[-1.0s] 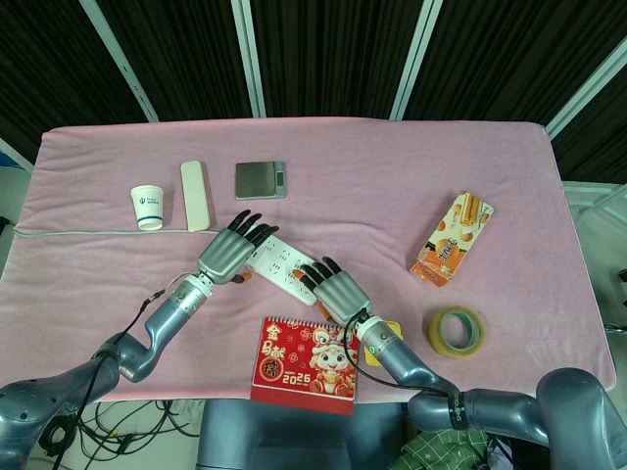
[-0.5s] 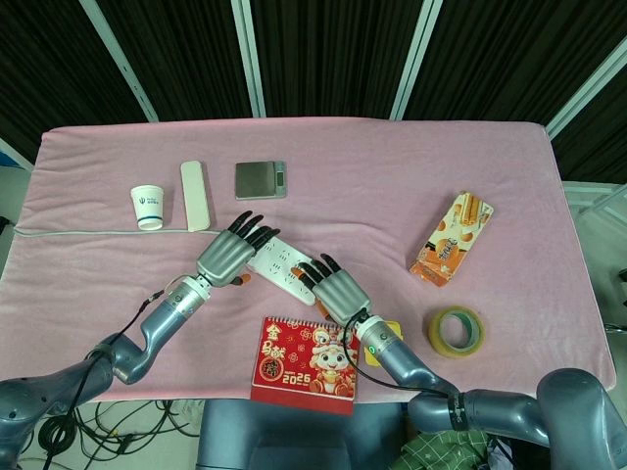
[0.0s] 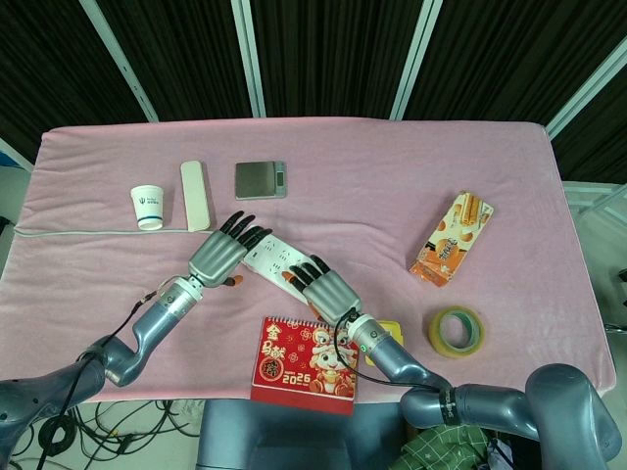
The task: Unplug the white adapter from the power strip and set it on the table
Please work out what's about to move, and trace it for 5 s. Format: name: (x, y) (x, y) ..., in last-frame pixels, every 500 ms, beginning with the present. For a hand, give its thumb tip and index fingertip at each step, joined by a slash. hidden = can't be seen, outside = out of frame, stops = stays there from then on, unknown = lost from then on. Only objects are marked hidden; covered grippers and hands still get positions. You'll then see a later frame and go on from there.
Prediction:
left robot hand: (242, 278)/(271, 231) (243, 280)/(274, 234) (247, 278)/(277, 236) (252, 274)/(278, 242) (253, 272)/(277, 244) (252, 272)/(273, 247) (254, 271)/(272, 248) (256, 274)/(274, 251) (257, 274)/(273, 254) (256, 274)/(271, 257) (256, 268)/(270, 252)

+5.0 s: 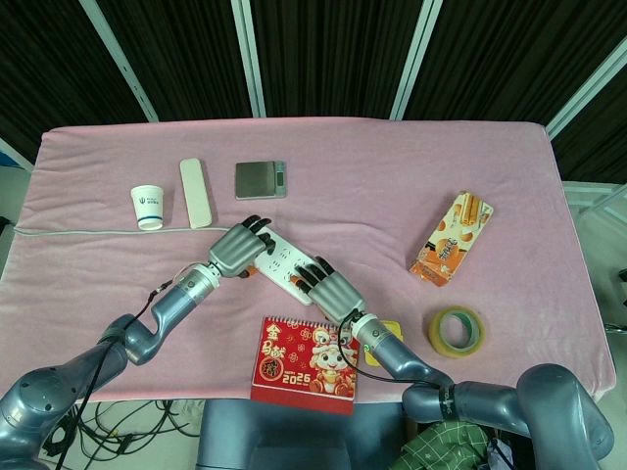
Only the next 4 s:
white adapter: hidden hidden hidden hidden hidden (238, 244) (207, 267) (167, 290) (155, 288)
white paper cup: (148, 207) (148, 206) (148, 206) (152, 204) (159, 200) stops
left robot hand: (256, 268)/(270, 252) (254, 264)/(269, 249) (253, 262)/(268, 248) (251, 261)/(266, 245) (250, 255)/(262, 236) (244, 258)/(253, 237) (212, 286)/(221, 260) (179, 315)/(190, 271) (175, 321)/(184, 261)
right robot hand: (317, 305)/(291, 278) (317, 305)/(290, 279) (318, 305)/(289, 279) (319, 306)/(290, 280) (319, 306)/(291, 281) (328, 297)/(300, 266) (361, 272)/(338, 232) (446, 267)/(437, 224) (501, 282)/(498, 229)

